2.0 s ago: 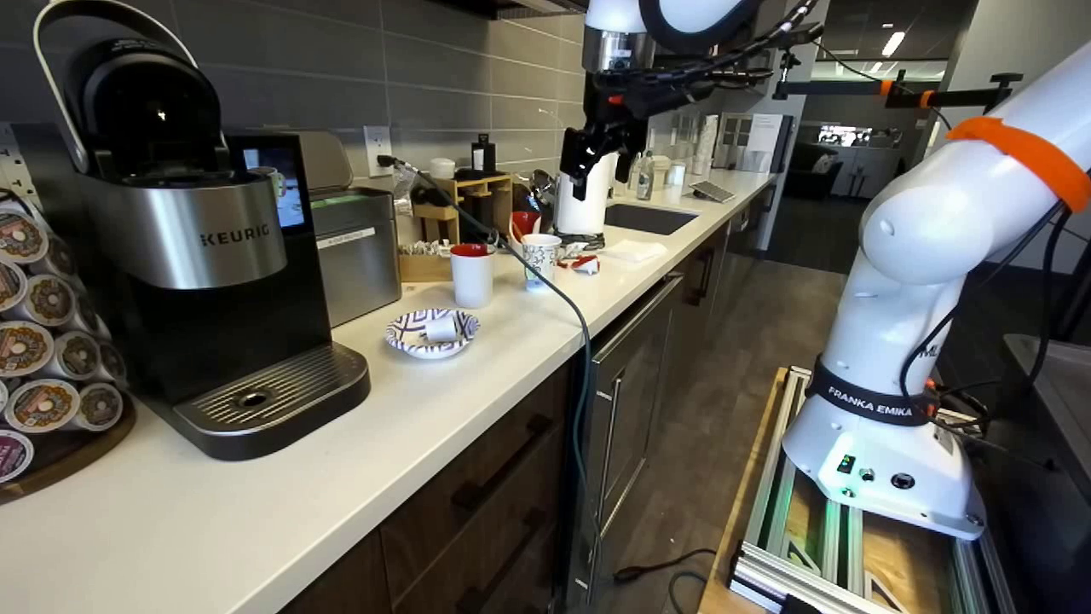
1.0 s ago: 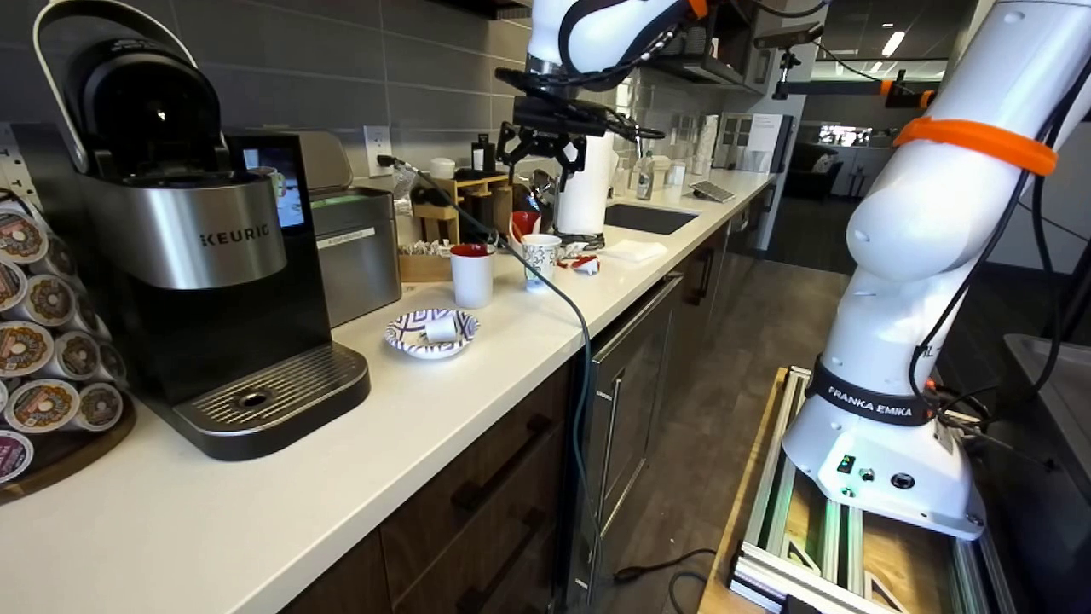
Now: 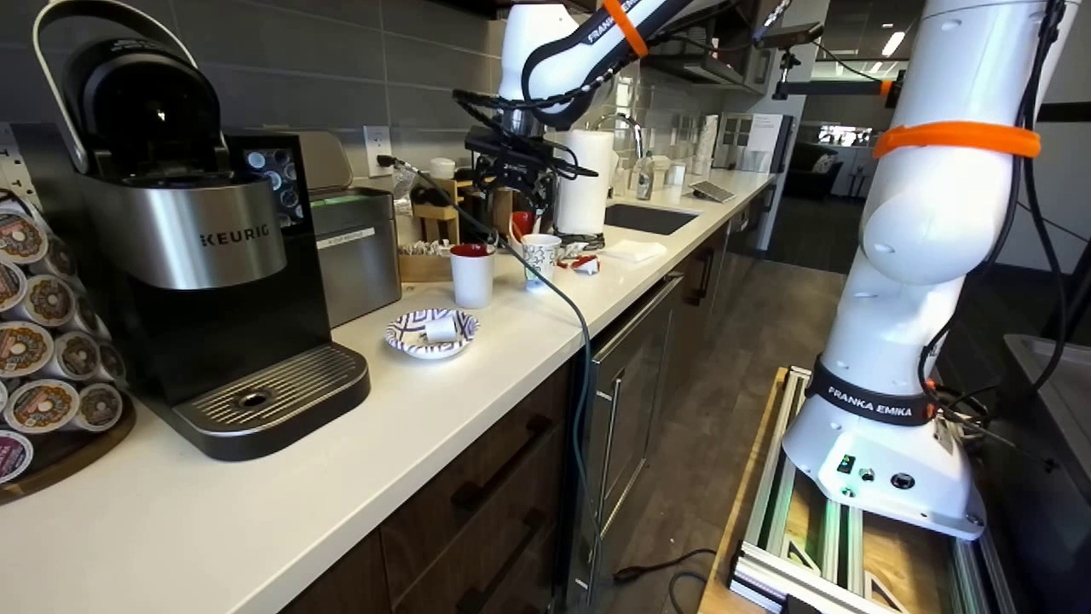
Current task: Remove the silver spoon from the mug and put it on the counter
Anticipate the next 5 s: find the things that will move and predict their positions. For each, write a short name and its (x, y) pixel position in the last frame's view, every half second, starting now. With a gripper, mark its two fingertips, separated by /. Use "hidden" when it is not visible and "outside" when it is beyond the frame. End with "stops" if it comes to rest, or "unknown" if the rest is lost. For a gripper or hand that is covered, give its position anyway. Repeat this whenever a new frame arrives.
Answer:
gripper: (531, 223)/(489, 211) (517, 234)/(476, 221) (509, 247)/(479, 237) (489, 240)/(483, 238) (484, 241)/(478, 239) (500, 232)/(470, 221) (505, 229)/(467, 213) (504, 236)/(473, 219) (485, 247)/(467, 232) (475, 251)/(470, 242) (470, 241)/(470, 240)

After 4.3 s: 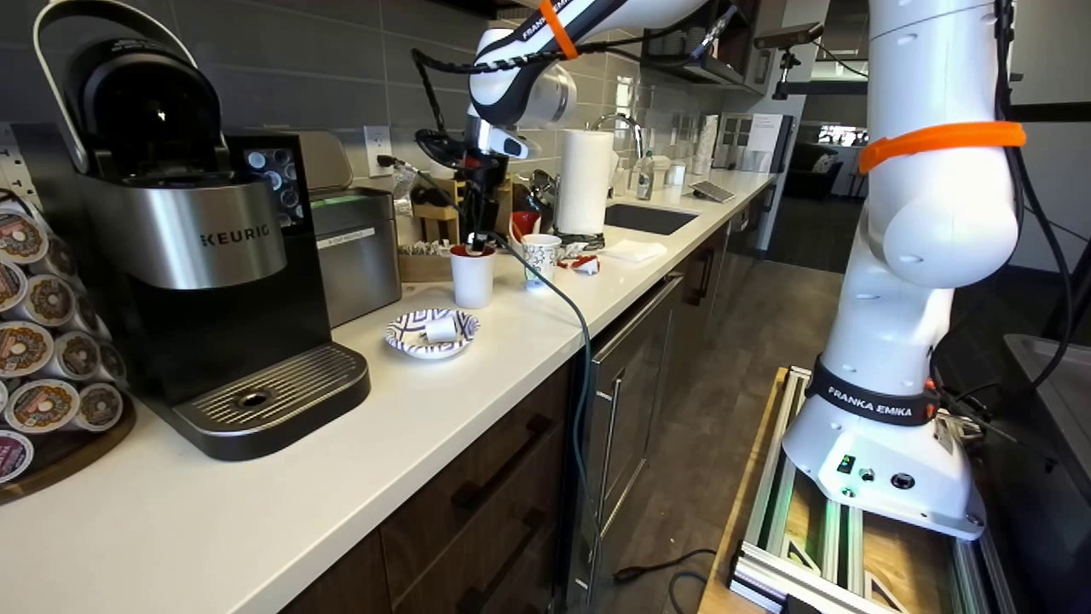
silver spoon: (474, 269) (470, 268) (469, 239) (467, 216) (465, 220) (460, 247) (456, 263) (452, 279) (446, 288) (439, 291) (434, 298)
gripper: (478, 251)/(469, 239) (472, 247)/(470, 244) (473, 221)/(472, 220) (475, 189)/(473, 188) (485, 200)/(482, 199) (481, 228)/(478, 226) (478, 253)/(475, 252) (480, 275)/(477, 274) (467, 274)/(464, 272) (458, 278)/(455, 277) (469, 286)/(466, 284)

